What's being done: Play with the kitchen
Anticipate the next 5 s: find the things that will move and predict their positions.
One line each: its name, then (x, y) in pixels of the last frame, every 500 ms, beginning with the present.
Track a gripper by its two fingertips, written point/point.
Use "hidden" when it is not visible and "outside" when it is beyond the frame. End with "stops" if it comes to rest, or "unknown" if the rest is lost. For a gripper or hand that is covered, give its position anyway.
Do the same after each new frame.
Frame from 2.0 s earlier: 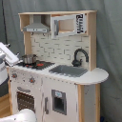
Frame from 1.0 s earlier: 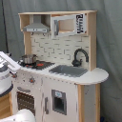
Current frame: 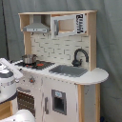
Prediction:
white robot gripper: (12, 62)/(21, 70) (11, 63)/(19, 72) (10, 63)/(17, 73) (9, 65)/(16, 75) (9, 67)/(14, 78) (7, 73)/(11, 86) (5, 78)/(8, 93) (12, 81)/(14, 96) (19, 84)/(20, 99) (26, 87)/(26, 101) (27, 87)/(26, 101)

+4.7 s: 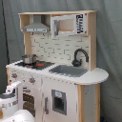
white toy oven door with window and gray handle: (26, 104) (26, 104) (26, 104) (26, 105) (24, 106) (22, 106) (21, 107) (19, 107) (16, 107) (13, 107) (11, 107)
white robot gripper: (26, 88)/(26, 102) (27, 87)/(26, 100) (28, 87)/(26, 99) (28, 89)/(27, 96) (24, 92)/(24, 94) (21, 93)/(21, 96) (20, 93)/(20, 96) (17, 94)/(17, 96) (14, 94)/(14, 97) (10, 94)/(10, 97) (6, 91)/(7, 98)

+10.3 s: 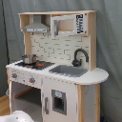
white robot gripper: outside outside outside outside (8, 70)/(4, 79) (15, 75)/(11, 82) (19, 78)/(16, 85) (21, 81)/(20, 88) (23, 83)/(22, 90) (23, 84)/(23, 93) (24, 86)/(25, 95)

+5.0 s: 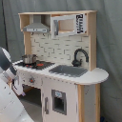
white robot gripper: (24, 86)/(25, 95) (24, 88)/(25, 96) (23, 90)/(24, 98) (21, 91)/(23, 100) (19, 93)/(20, 102) (16, 94)/(17, 103) (14, 93)/(14, 103) (12, 93)/(13, 103) (11, 93)/(11, 103) (10, 92)/(10, 103) (9, 92)/(9, 103)

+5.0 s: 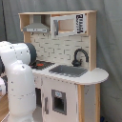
white toy oven door with window and gray handle: (10, 107) (10, 107) hidden hidden hidden hidden (4, 106) stops
white robot gripper: (9, 92)/(9, 103) (8, 92)/(8, 102) (7, 91)/(4, 102) (6, 89)/(3, 99) (6, 87)/(2, 96) (6, 86)/(1, 94) (6, 84)/(1, 91) (5, 80)/(2, 91) (5, 76)/(2, 88) (2, 74)/(0, 86) outside

